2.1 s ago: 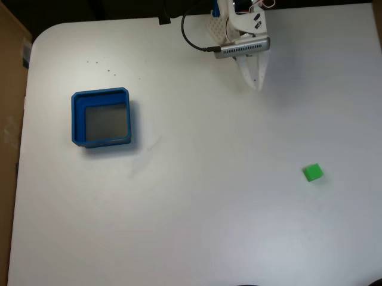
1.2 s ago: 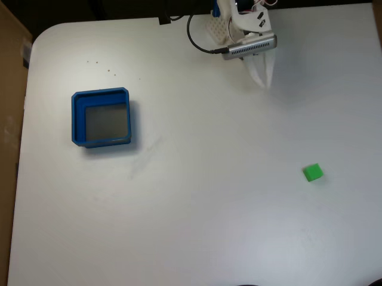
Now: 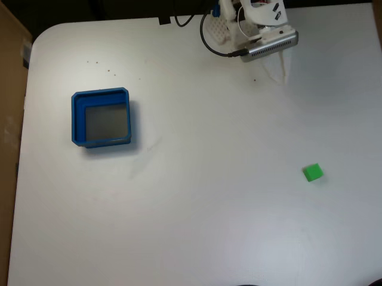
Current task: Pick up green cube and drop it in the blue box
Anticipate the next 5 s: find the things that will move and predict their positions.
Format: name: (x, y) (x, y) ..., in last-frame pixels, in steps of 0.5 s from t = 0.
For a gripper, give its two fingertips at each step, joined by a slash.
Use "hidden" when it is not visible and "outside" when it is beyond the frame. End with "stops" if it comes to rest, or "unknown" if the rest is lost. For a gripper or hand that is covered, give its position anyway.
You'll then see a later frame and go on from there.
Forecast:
gripper: (286, 85)/(286, 85) (305, 88)/(292, 93) (311, 96)/(295, 103) (315, 107)/(299, 115) (322, 128)/(307, 136) (324, 144)/(309, 151) (327, 158)/(313, 165) (325, 168)/(311, 175) (324, 170)/(310, 177) stops

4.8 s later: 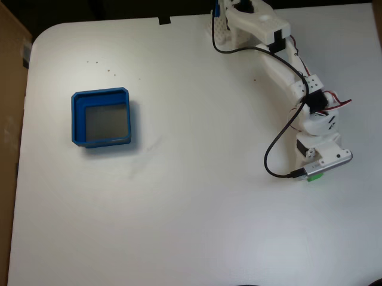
green cube: (313, 173) (313, 173) (313, 173) (313, 173) (313, 173) (312, 173) (317, 168) (297, 157) (238, 143) (160, 127) (122, 119)
gripper: (323, 172)/(309, 179) (323, 172)/(309, 179) (323, 172)/(309, 179) (323, 172)/(309, 179) (319, 168)/(313, 172) (319, 168)/(313, 171) (321, 166)/(314, 169) (315, 153)/(307, 156) (237, 154)/(228, 153) (162, 138)/(155, 135) (115, 111)/(109, 106)

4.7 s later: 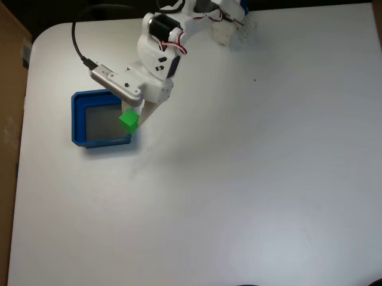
green cube: (130, 121) (117, 117) (104, 114) (99, 112) (99, 112) (99, 112) (103, 114) (118, 120) stops
gripper: (138, 126)/(131, 122) (111, 111)/(106, 106) (108, 113)/(103, 108) (104, 116)/(99, 111) (105, 117)/(100, 112) (105, 117)/(100, 112) (105, 117)/(98, 109) (104, 117)/(96, 107) (111, 107)/(102, 97) (138, 83)/(125, 74) (154, 59)/(140, 50)

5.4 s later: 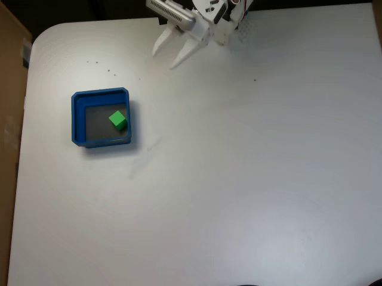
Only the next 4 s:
gripper: (166, 67)/(153, 58) (176, 76)/(164, 68) (204, 88)/(190, 83) (245, 92)/(229, 93) (261, 90)/(246, 93) (259, 91)/(248, 92) (259, 90)/(256, 90) stops

